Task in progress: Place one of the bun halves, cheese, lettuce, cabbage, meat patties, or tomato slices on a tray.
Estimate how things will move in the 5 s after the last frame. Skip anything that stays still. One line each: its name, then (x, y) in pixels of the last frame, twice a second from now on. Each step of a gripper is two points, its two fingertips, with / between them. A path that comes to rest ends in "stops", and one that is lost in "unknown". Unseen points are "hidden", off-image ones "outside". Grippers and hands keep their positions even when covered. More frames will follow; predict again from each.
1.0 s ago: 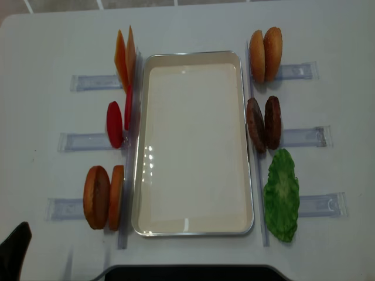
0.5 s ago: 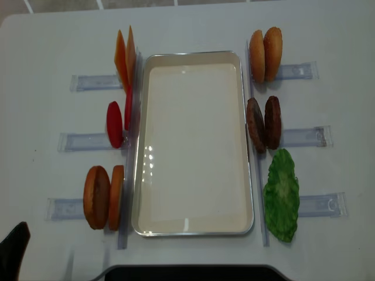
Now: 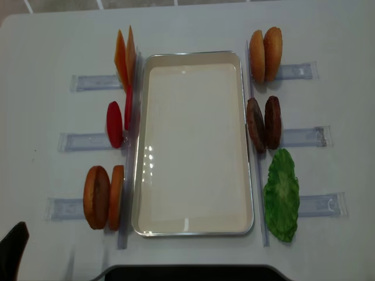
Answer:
bun half with pale cut face: (117, 198) (117, 198) (117, 198) (117, 198) (117, 198) (117, 198) (117, 198) (126, 135) (165, 123) (198, 128) (199, 131)
robot's left gripper: outside/(28, 212) (1, 194)/(30, 187) (15, 165)/(42, 156) (73, 172)/(96, 165) (89, 178)/(112, 171) (100, 180)/(123, 174) (113, 189)/(127, 186) (124, 127)/(132, 124) (187, 101)/(195, 98) (208, 114)/(215, 111) (208, 119)/(215, 116)

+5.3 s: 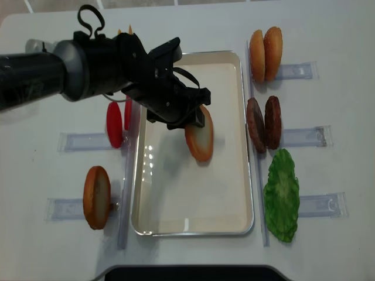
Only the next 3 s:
bun half with pale cut face: (199, 132) (190, 146) (187, 149) stops
robot's left gripper: (205, 122)/(216, 118) (155, 146)/(184, 145) (119, 72)/(154, 69) outside/(32, 55) outside/(16, 196) outside/(21, 221) outside/(24, 218)

